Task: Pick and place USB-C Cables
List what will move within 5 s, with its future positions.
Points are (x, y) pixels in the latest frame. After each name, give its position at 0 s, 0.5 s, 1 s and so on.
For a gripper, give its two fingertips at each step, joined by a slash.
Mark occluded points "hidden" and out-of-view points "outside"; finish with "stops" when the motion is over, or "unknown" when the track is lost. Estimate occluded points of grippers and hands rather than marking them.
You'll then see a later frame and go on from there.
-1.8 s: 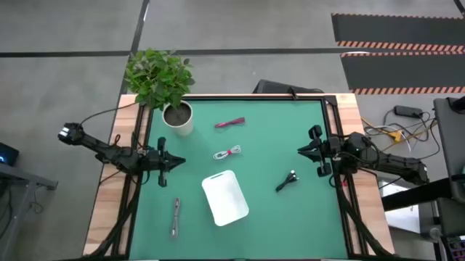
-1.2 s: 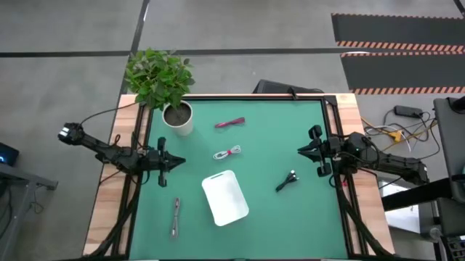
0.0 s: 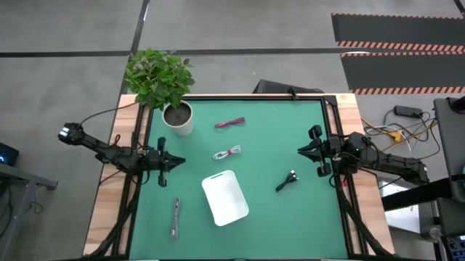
robot's left gripper: (186, 161)/(186, 161) (185, 159)/(185, 159) (180, 153)/(180, 154) (187, 159)/(187, 159) (198, 163)/(198, 163) (203, 174)/(203, 174) (202, 196)/(202, 196) (190, 221)/(190, 221) (172, 224)/(172, 224) (173, 221)/(174, 221) (170, 215)/(179, 217)
robot's right gripper: (297, 153)/(297, 152) (298, 153)/(297, 152) (298, 152)/(298, 151) (297, 149)/(297, 148) (304, 139)/(304, 138) (319, 131)/(319, 130) stops

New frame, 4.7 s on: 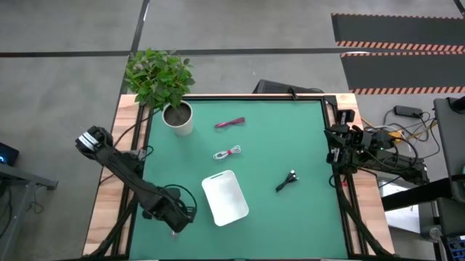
grey bundled USB-C cable: (175, 217) (175, 217) (175, 217) (175, 217) (174, 217) (174, 217) (174, 217) (186, 213) (204, 208) (223, 202) (225, 201)
robot's left gripper: (174, 218)/(178, 219) (170, 214)/(180, 216) (169, 212)/(179, 214) (172, 212)/(175, 212) (173, 211)/(174, 211) (172, 211)/(173, 211) (176, 210)/(176, 210) (198, 206)/(198, 206) (214, 195)/(214, 196) (229, 201)/(229, 202) (229, 205)/(229, 205)
robot's right gripper: (321, 130)/(321, 129) (321, 130)/(321, 129) (321, 130)/(321, 129) (320, 130)/(320, 129) (320, 130)/(320, 129) (319, 131)/(320, 129) (319, 131)/(319, 129) (319, 131)/(319, 130) (315, 142)/(315, 141) (312, 147)/(312, 146) (309, 148)/(309, 147)

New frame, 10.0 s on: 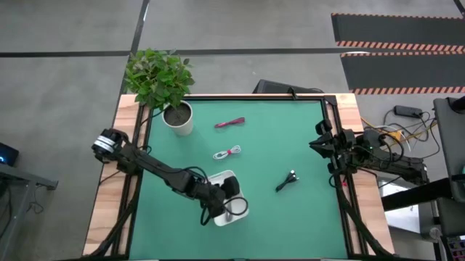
robot's left gripper: (235, 194)/(231, 196) (235, 172)/(233, 176) (222, 153)/(223, 159) (197, 138)/(201, 143) (186, 130)/(190, 136) (181, 126)/(186, 131) stops
robot's right gripper: (308, 146)/(307, 145) (304, 138)/(304, 137) (285, 130)/(285, 129) (261, 123)/(262, 122) (244, 113)/(244, 113) (242, 116)/(242, 115) (238, 116)/(239, 114) (231, 122)/(232, 115) (231, 122)/(233, 115) (232, 125)/(233, 118) (232, 123)/(232, 121)

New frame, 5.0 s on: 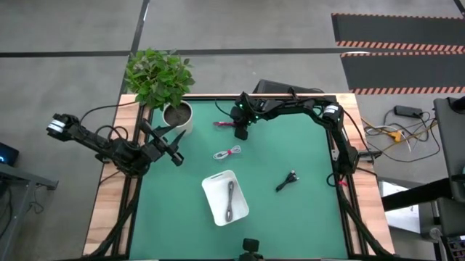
red bundled USB-C cable: (229, 124) (227, 112) (223, 112) (222, 135) (221, 156) (223, 165) (221, 172) (217, 180) (217, 191) (218, 200) (225, 201)
robot's right gripper: (232, 123)/(232, 121) (229, 112)/(229, 112) (226, 114)/(226, 114) (227, 140)/(227, 140) (226, 161)/(227, 161) (228, 171)/(229, 171) (225, 178)/(226, 178) (221, 183)/(221, 183) (220, 197)/(221, 197) (219, 205)/(219, 205) (229, 207)/(229, 207)

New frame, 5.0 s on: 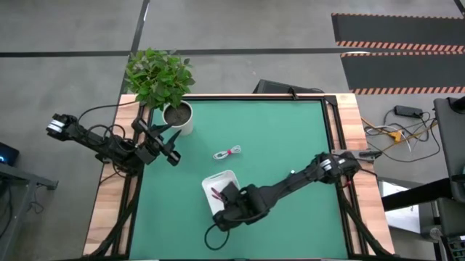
robot's left gripper: (175, 124)/(180, 129) (174, 123)/(180, 129) (174, 123)/(179, 128) (174, 123)/(180, 129) (174, 123)/(180, 129) (175, 124)/(181, 129) (178, 125)/(183, 132) (195, 137)/(198, 143) (205, 144)/(208, 150) stops
robot's right gripper: (229, 207)/(229, 207) (228, 205)/(228, 204) (229, 202)/(229, 202) (229, 203)/(229, 202) (228, 204)/(231, 202) (227, 202)/(229, 200) (243, 201)/(244, 198) (253, 194)/(253, 191) (278, 194)/(278, 191) (290, 184)/(290, 177) (285, 191)/(283, 183)

